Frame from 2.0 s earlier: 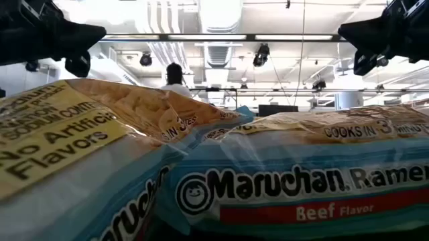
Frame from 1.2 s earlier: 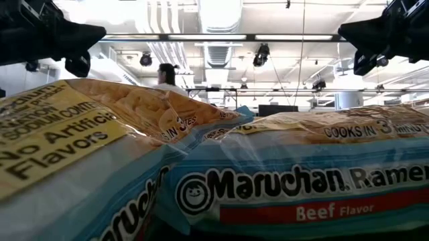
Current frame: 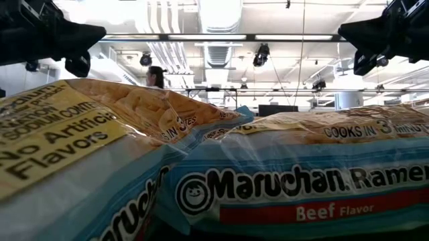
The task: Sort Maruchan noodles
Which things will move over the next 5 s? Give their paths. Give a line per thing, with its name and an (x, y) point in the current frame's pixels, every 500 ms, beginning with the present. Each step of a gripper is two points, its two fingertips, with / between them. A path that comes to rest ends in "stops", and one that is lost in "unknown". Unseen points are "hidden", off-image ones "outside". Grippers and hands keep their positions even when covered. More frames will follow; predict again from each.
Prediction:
robot's left gripper: (106, 31)/(106, 31) (106, 31)/(106, 31) (106, 31)/(106, 31) (106, 28)/(106, 28) (108, 20)/(108, 20) (120, 32)/(120, 32) (116, 46)/(116, 46) (101, 39)/(101, 39) (92, 53)/(92, 53) (96, 49)/(94, 42) (150, 42)/(151, 28)

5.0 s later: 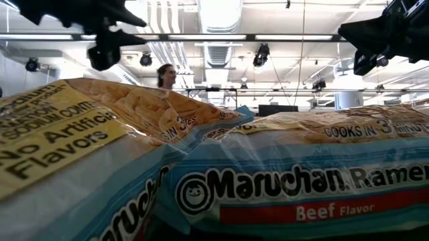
robot's left gripper: (150, 42)/(151, 28) (169, 60)/(172, 46) (170, 53)/(171, 39) (184, 79)/(188, 65) (203, 96)/(209, 81) (216, 97)/(224, 82) (192, 115)/(200, 102) (205, 122)/(214, 109) (216, 130)/(225, 116) (215, 136)/(224, 123) (214, 136)/(223, 123)
robot's right gripper: (334, 43)/(334, 44) (334, 43)/(334, 44) (334, 43)/(334, 44) (334, 43)/(333, 44) (334, 43)/(334, 44) (332, 45)/(331, 47) (326, 57)/(326, 59) (325, 51)/(324, 55) (320, 51)/(320, 58) (308, 49)/(311, 60) (293, 69)/(300, 82)

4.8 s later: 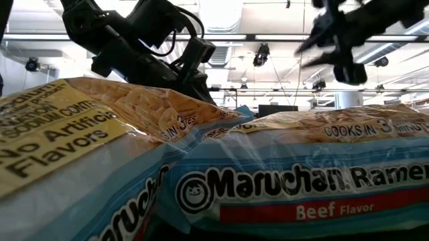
yellow Maruchan ramen packet: hidden hidden hidden hidden hidden hidden hidden (252, 123) (250, 112) (249, 99) (248, 95)
robot's left gripper: (214, 136)/(223, 123) (217, 133)/(226, 119) (217, 131)/(226, 117) (217, 132)/(226, 118) (215, 135)/(226, 119) (204, 147)/(222, 123) (222, 152)/(240, 128) (229, 134)/(236, 123) (232, 115)/(238, 104) (232, 99)/(237, 90) (232, 96)/(236, 88)
robot's right gripper: (296, 58)/(301, 68) (292, 81)/(301, 98) (300, 114)/(310, 129) (292, 145)/(302, 158) (283, 148)/(293, 160) (281, 147)/(290, 159) (271, 140)/(280, 153) (271, 139)/(280, 152) (272, 114)/(279, 128) (265, 89)/(274, 105) (259, 84)/(268, 101)

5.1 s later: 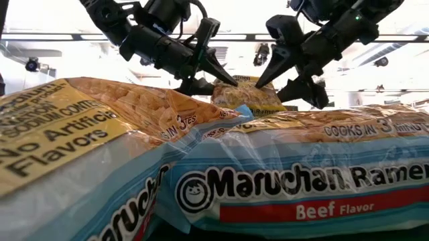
yellow Maruchan ramen packet: (247, 95) (233, 90) (221, 100) (217, 104) hidden hidden hidden hidden hidden hidden hidden
robot's left gripper: (231, 96)/(235, 88) (223, 90)/(226, 84) (209, 104)/(213, 99) (208, 107)/(211, 105) (217, 118)/(220, 116) (212, 125)/(216, 123) (201, 128)/(209, 126) (199, 114)/(207, 114) (209, 102)/(216, 99) (216, 74)/(221, 67) (198, 81)/(204, 70)
robot's right gripper: (256, 85)/(265, 100) (243, 79)/(252, 93) (238, 70)/(245, 83) (239, 71)/(246, 84) (239, 71)/(246, 84) (240, 73)/(247, 86) (239, 73)/(247, 87) (257, 78)/(266, 91) (304, 95)/(318, 107) (350, 102)/(368, 113) (391, 107)/(410, 115)

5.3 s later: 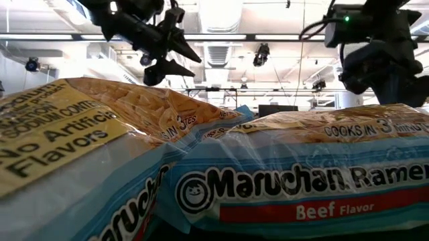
robot's left gripper: (195, 75)/(200, 62) (195, 66)/(200, 53) (195, 64)/(200, 51) (195, 65)/(200, 52) (195, 65)/(200, 52) (194, 65)/(199, 52) (209, 85)/(215, 70) (257, 98)/(266, 80) (296, 129)/(309, 112) (284, 153)/(296, 143) (265, 163)/(277, 158)
robot's right gripper: (397, 118)/(413, 125) (390, 135)/(407, 145) (343, 133)/(359, 149) (334, 134)/(340, 140) (317, 108)/(317, 108) (331, 123)/(331, 124) (338, 114)/(346, 121) (346, 122)/(355, 129) (360, 118)/(368, 125) (368, 119)/(376, 126) (347, 111)/(359, 122)

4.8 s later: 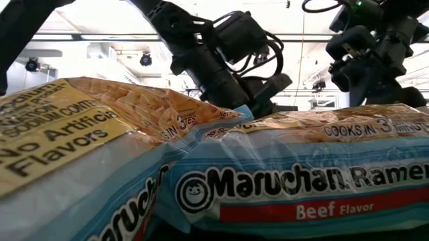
red Maruchan ramen packet: hidden hidden hidden hidden hidden hidden hidden (322, 114) (337, 94) (373, 67) (416, 43)
robot's left gripper: (265, 164)/(277, 158) (264, 163)/(275, 158) (263, 164)/(275, 159) (263, 164)/(275, 159) (264, 163)/(275, 158) (264, 162)/(275, 157) (264, 162)/(276, 157) (272, 145)/(283, 137) (273, 111)/(282, 101) (270, 94)/(279, 83) (268, 95)/(277, 85)
robot's right gripper: (356, 109)/(365, 118) (338, 110)/(354, 125) (340, 115)/(358, 130) (345, 102)/(367, 118) (336, 132)/(359, 146) (303, 134)/(321, 151) (304, 136)/(312, 143) (318, 123)/(322, 128) (328, 112)/(329, 113) (377, 47)/(378, 48) outside

